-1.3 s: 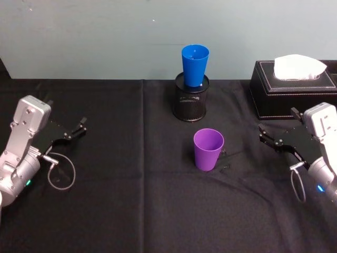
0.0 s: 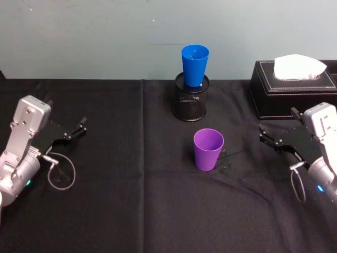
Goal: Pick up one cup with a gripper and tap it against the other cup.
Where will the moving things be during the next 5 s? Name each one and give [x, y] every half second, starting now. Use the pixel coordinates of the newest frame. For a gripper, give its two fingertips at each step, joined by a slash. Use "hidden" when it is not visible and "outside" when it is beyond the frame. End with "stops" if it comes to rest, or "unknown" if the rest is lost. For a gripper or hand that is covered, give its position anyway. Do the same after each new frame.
robot's right gripper: [257, 134]/[287, 118] [257, 134]/[287, 118] [257, 134]/[287, 118] [257, 134]/[287, 118] [257, 134]/[287, 118] [254, 132]/[284, 115] [234, 166]/[258, 146] [218, 178]/[240, 156] [204, 170]/[226, 149] [195, 166]/[218, 146] [189, 161]/[212, 142]

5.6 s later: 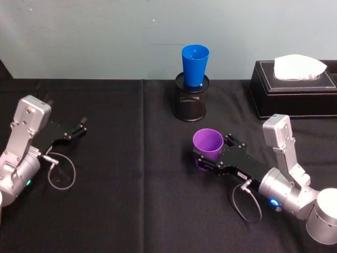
purple plastic cup: [207, 149] [206, 148] [206, 140] [203, 123] [197, 108] [194, 108] stops
robot's right gripper: [190, 161]/[211, 143] [192, 159]/[209, 144] [193, 149]/[209, 135] [189, 128]/[205, 114] [182, 117]/[198, 101] stops

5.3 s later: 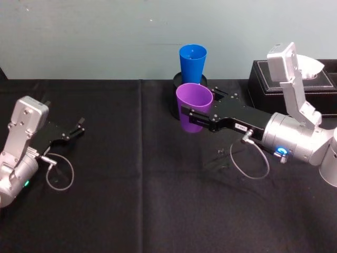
purple plastic cup: [193, 107] [194, 107] [195, 107] [195, 106] [195, 105] [191, 96] [190, 87] [193, 78] [195, 71] [190, 68] [190, 67]
robot's right gripper: [180, 116]/[196, 100] [180, 116]/[196, 100] [180, 116]/[196, 100] [180, 116]/[196, 100] [180, 115]/[196, 99] [175, 103]/[191, 90] [174, 93]/[192, 81] [178, 82]/[196, 72] [179, 76]/[197, 67] [177, 71]/[195, 62] [176, 72]/[195, 63]

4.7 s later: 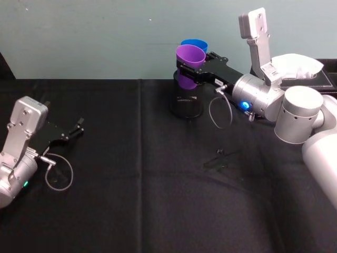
purple plastic cup: [190, 67] [190, 67] [190, 67] [190, 67] [192, 67] [192, 67] [192, 67] [192, 67] [193, 79] [195, 94] [196, 108]
robot's right gripper: [177, 71]/[195, 63] [176, 72]/[195, 63] [177, 72]/[195, 63] [177, 72]/[195, 63] [177, 72]/[195, 63] [177, 72]/[195, 63] [177, 72]/[195, 63] [177, 72]/[195, 63] [176, 73]/[194, 64] [173, 79]/[191, 69] [179, 114]/[197, 99]

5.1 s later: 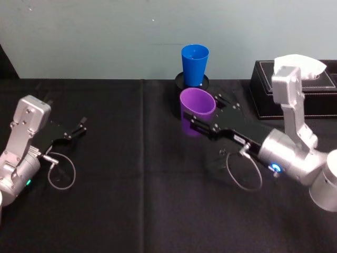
purple plastic cup: [196, 111] [198, 138] [197, 149] [198, 149] [199, 149] [200, 150] stops
robot's right gripper: [181, 121]/[198, 106] [185, 154]/[202, 136] [184, 161]/[201, 144] [186, 161]/[203, 145] [186, 161]/[203, 145] [186, 161]/[204, 145] [184, 164]/[206, 143] [187, 157]/[210, 135] [216, 114]/[248, 101] [234, 117]/[267, 110] [231, 120]/[263, 113]

